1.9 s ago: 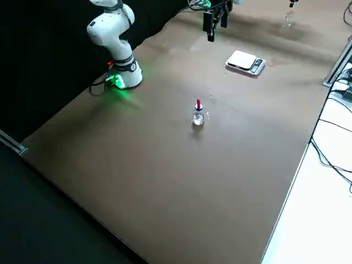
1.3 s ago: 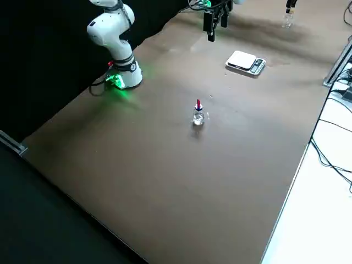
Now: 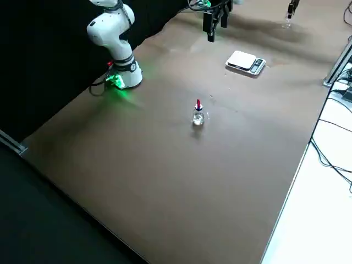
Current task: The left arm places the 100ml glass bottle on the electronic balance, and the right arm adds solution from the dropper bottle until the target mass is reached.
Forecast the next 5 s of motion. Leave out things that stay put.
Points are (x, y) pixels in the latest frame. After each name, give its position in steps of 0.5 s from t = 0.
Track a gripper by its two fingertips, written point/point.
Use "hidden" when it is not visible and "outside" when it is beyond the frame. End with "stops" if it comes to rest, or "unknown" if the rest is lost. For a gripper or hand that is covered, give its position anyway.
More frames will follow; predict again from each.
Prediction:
clear glass bottle: (288, 19) (288, 20) (288, 20) (288, 20) (289, 18) (282, 19) (268, 26) (260, 36) (251, 47) (247, 51) (247, 51)
robot's left gripper: (290, 16)/(293, 13) (288, 15)/(291, 12) (289, 14)/(292, 11) (289, 15)/(291, 11) (290, 14)/(292, 11) (285, 13)/(288, 10) (268, 23)/(270, 19) (252, 38)/(254, 34) (250, 42)/(253, 39) (247, 46)/(250, 43) (249, 44)/(254, 37)
robot's right gripper: (211, 40)/(223, 27) (211, 40)/(223, 27) (211, 40)/(223, 27) (211, 40)/(223, 27) (211, 40)/(223, 27) (211, 40)/(223, 27) (214, 39)/(225, 26) (220, 37)/(232, 23) (214, 43)/(227, 28) (210, 43)/(223, 29) (209, 43)/(221, 29)

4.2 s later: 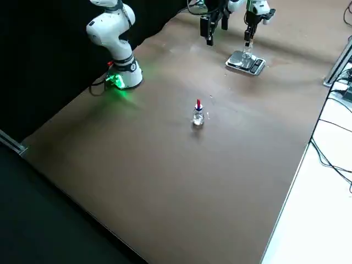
robot's left gripper: (248, 44)/(251, 40) (247, 46)/(251, 42) (257, 36)/(261, 30) outside outside outside outside outside outside outside outside
robot's right gripper: (210, 44)/(223, 29) (209, 43)/(222, 29) (209, 43)/(222, 29) (211, 42)/(223, 28) (213, 41)/(225, 26) (213, 41)/(225, 26) (213, 40)/(225, 25) (209, 62)/(221, 49) (199, 88)/(208, 78) (196, 102)/(203, 94) (196, 107)/(203, 100)

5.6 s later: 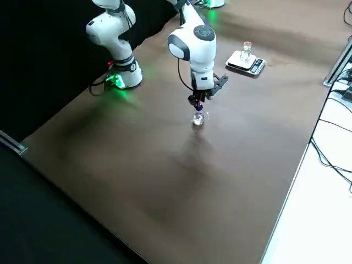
robot's right gripper: (197, 107)/(202, 101) (197, 106)/(202, 101) (198, 105)/(202, 101) (198, 105)/(202, 101) (198, 105)/(201, 101) (198, 104)/(200, 102) (198, 103)/(199, 103) (198, 103)/(199, 103) (198, 102)/(199, 101) stops

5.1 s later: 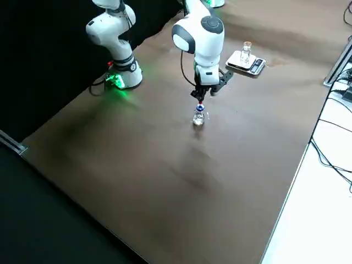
glass dropper with red bulb: (200, 106) (200, 104) (201, 103) (201, 102) (201, 101) (201, 100) (202, 99) (202, 99) (203, 98) (206, 94) (209, 89)
robot's right gripper: (200, 100)/(201, 99) (201, 99)/(201, 98) (201, 97)/(202, 96) (201, 95)/(202, 94) (202, 93)/(203, 93) (202, 92)/(203, 92) (202, 92)/(203, 91) (202, 92)/(203, 91) (204, 92)/(205, 91) (203, 89)/(204, 88) (206, 84)/(208, 83)

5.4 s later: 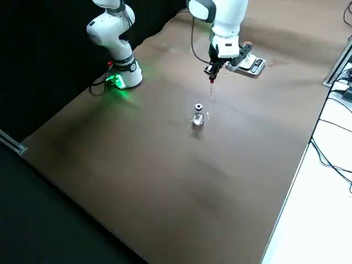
glass dropper with red bulb: (212, 86) (220, 74) (229, 62) (235, 53) (242, 44) (246, 38) (248, 35) stops
robot's right gripper: (211, 80)/(212, 78) (220, 69)/(221, 68) (229, 56)/(230, 54) (237, 41)/(238, 39) (243, 34)/(244, 32) (245, 31)/(247, 30) (248, 28)/(249, 27) (249, 26)/(251, 25) (248, 26)/(250, 25) stops

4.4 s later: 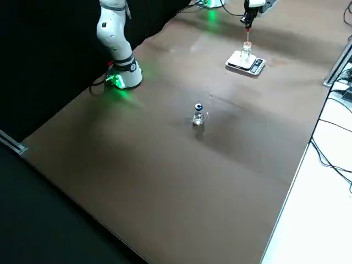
glass dropper with red bulb: (248, 34) (248, 34) (248, 34) (249, 35) (249, 35) (249, 35) (249, 35) (249, 34) (252, 28) (245, 38) (233, 54)
robot's right gripper: (247, 28)/(249, 27) (248, 28)/(249, 27) (248, 28)/(249, 27) (248, 28)/(249, 28) (249, 28)/(250, 28) (249, 28)/(250, 28) (248, 28)/(249, 28) (249, 28)/(249, 28) (251, 22)/(252, 22) (251, 22)/(251, 22) (234, 45)/(235, 45)

